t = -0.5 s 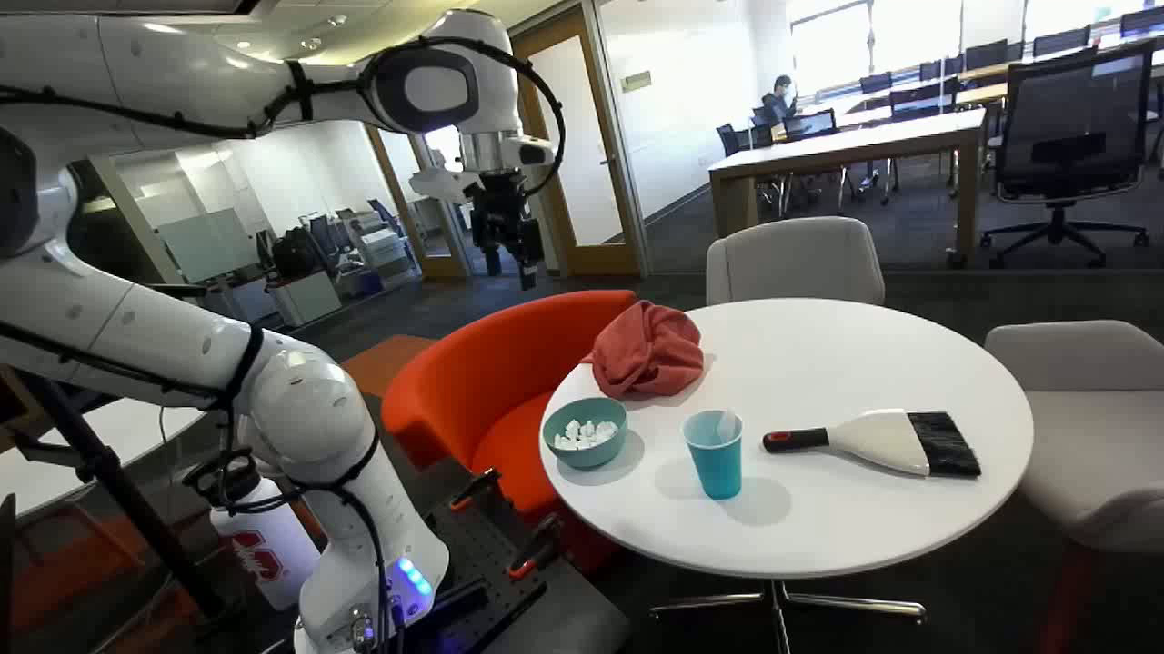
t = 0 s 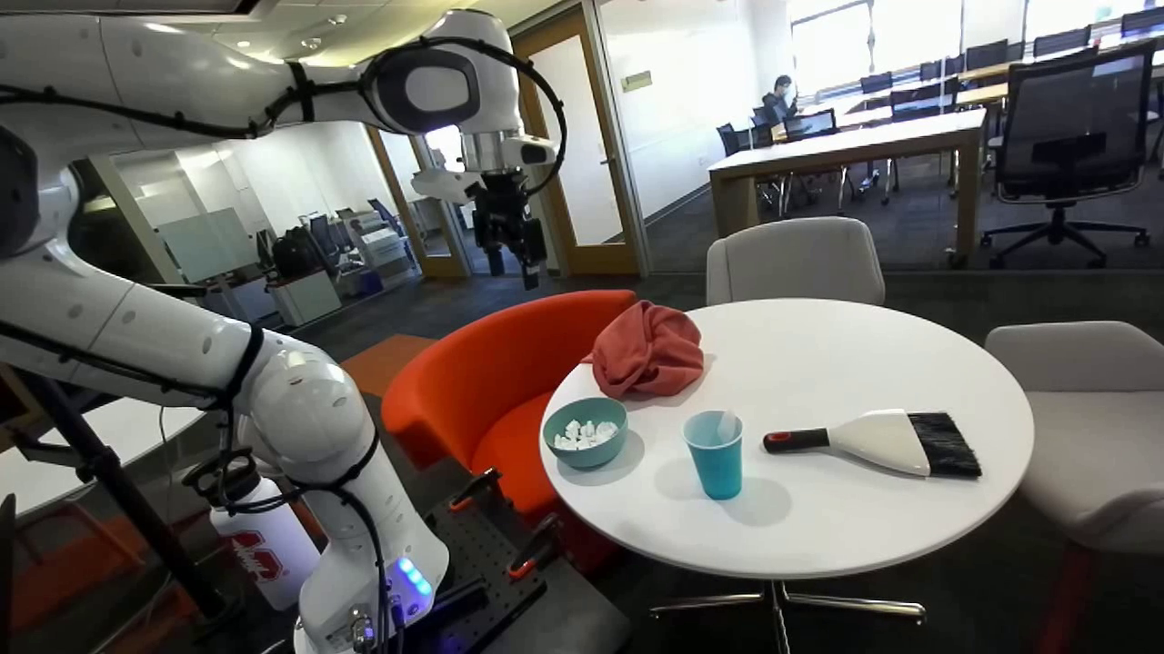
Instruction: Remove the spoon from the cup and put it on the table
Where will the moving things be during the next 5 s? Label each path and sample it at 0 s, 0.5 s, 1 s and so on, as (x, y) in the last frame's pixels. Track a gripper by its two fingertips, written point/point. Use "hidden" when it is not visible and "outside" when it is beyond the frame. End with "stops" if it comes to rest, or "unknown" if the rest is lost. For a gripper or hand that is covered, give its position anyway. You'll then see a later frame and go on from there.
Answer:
gripper: (533, 287)/(501, 275) (617, 298)/(582, 291) (654, 327)/(618, 316) (665, 329)/(626, 320) (700, 368)/(654, 357) (718, 414)/(672, 397) (721, 415)/(675, 398) (719, 422)/(687, 410) (723, 430)/(695, 419) (723, 434)/(703, 425) (731, 439)/(711, 430)

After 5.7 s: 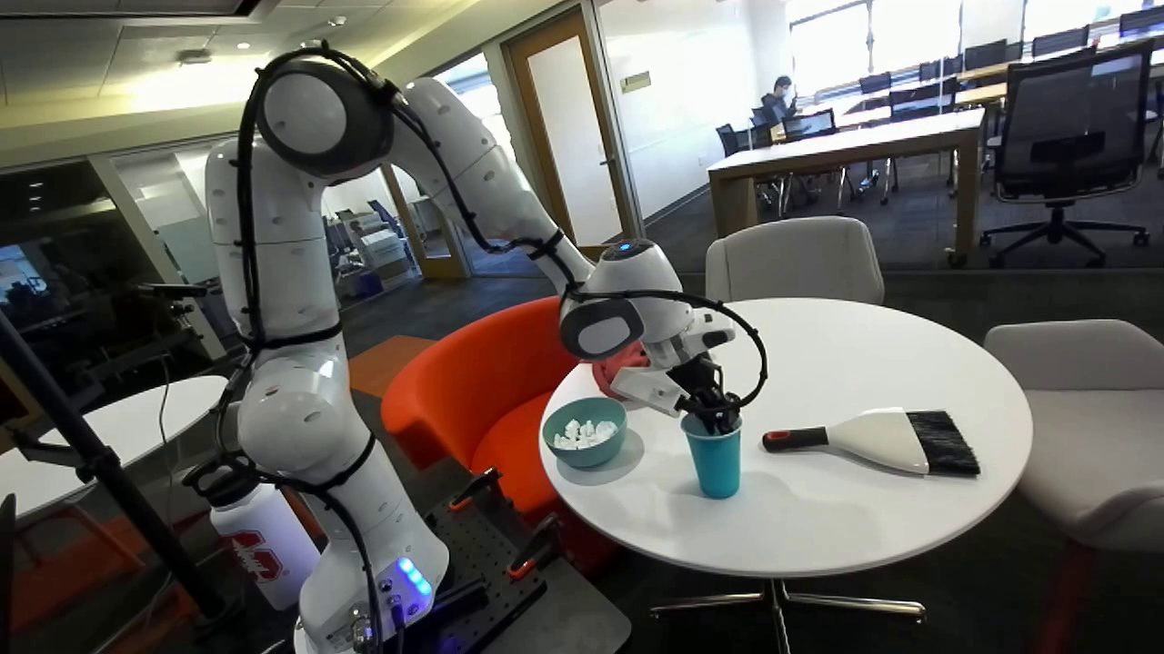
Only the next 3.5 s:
white plastic spoon: (717, 451) (710, 421) (704, 392) (692, 357) (679, 343) (689, 375) (701, 397) (700, 407)
gripper: (730, 436)/(717, 431) (729, 437)/(715, 432) (715, 396)/(700, 393) (701, 320)/(687, 320) (679, 322)/(665, 322) (700, 369)/(687, 367) (714, 384)/(701, 382) (717, 386)/(686, 378)

